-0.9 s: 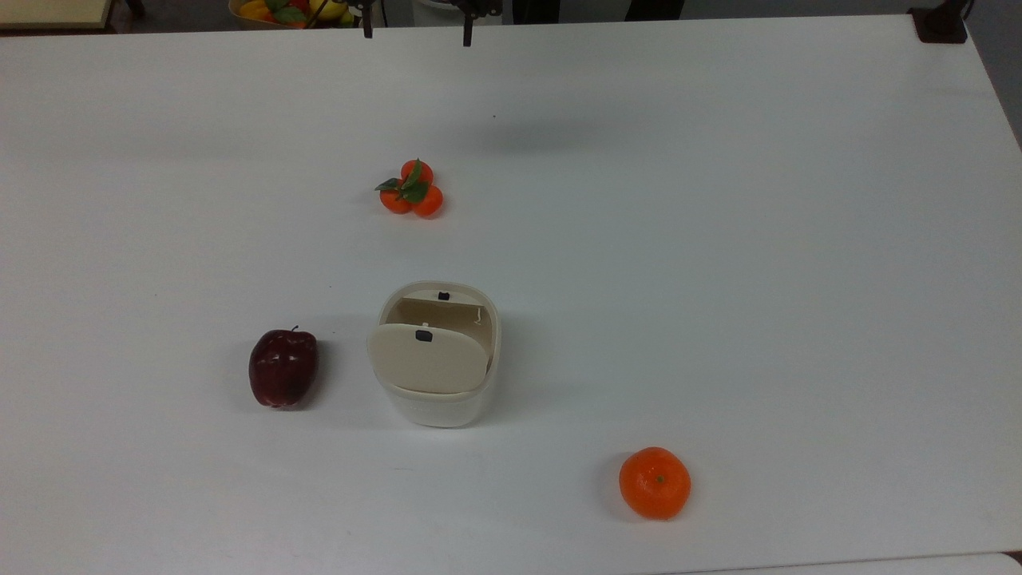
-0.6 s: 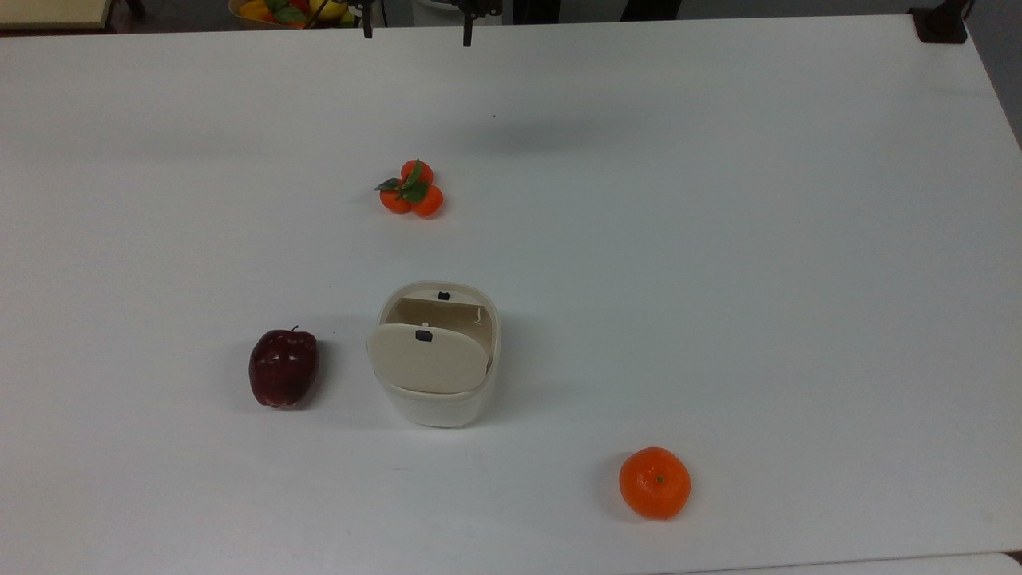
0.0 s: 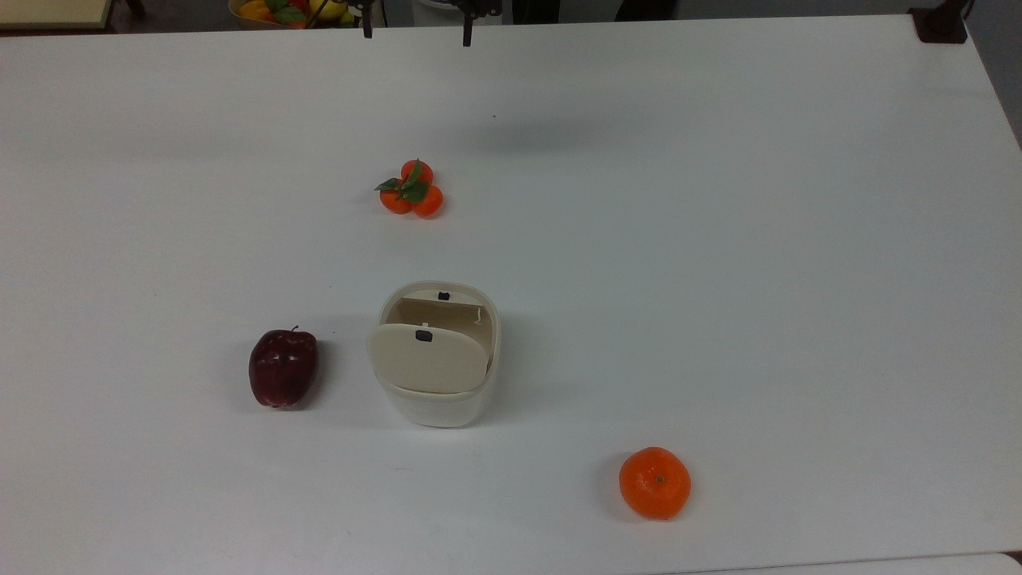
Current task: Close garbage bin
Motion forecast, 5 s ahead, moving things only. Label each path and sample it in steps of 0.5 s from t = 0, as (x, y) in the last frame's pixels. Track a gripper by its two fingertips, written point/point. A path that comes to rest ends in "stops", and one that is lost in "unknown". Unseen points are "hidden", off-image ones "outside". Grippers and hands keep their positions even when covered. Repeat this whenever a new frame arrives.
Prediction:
gripper: (374, 33)/(463, 41) (375, 34)/(462, 42) (401, 47)/(436, 50) (419, 53)/(419, 53) (414, 106)/(415, 106) (406, 186)/(407, 186) (387, 273)/(388, 273) (393, 334)/(394, 334) (400, 340)/(401, 340) (407, 344)/(408, 344) (411, 342)/(411, 342)

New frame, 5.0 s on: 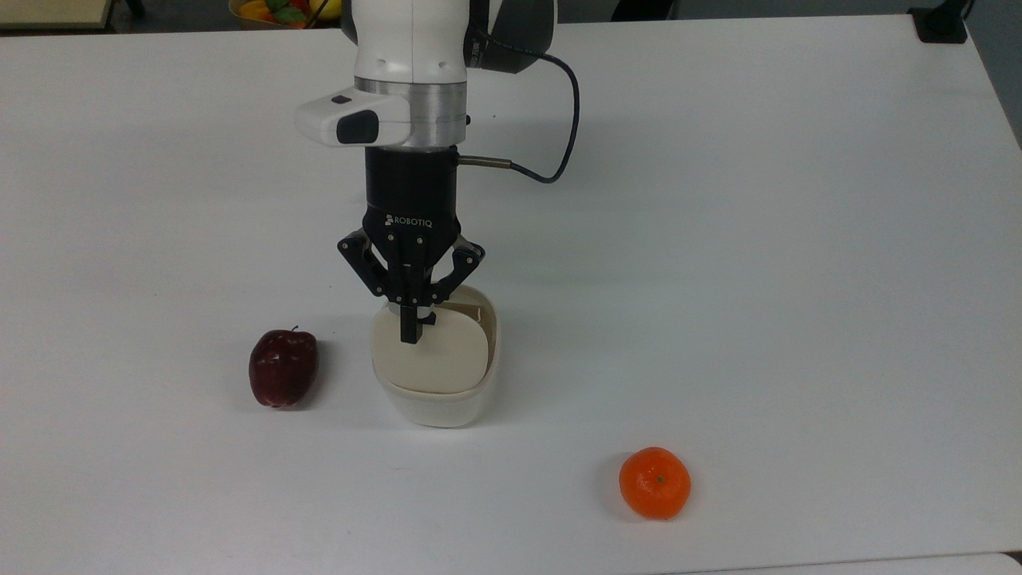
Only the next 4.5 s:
gripper: (410, 342)/(411, 342) (435, 316)/(436, 316) (445, 311)/(445, 311) (444, 312)/(445, 312) (445, 313)/(445, 313) (445, 313)/(445, 313) (440, 273)/(441, 273) (464, 139)/(465, 139) (433, 40)/(438, 40) (394, 33)/(469, 37)

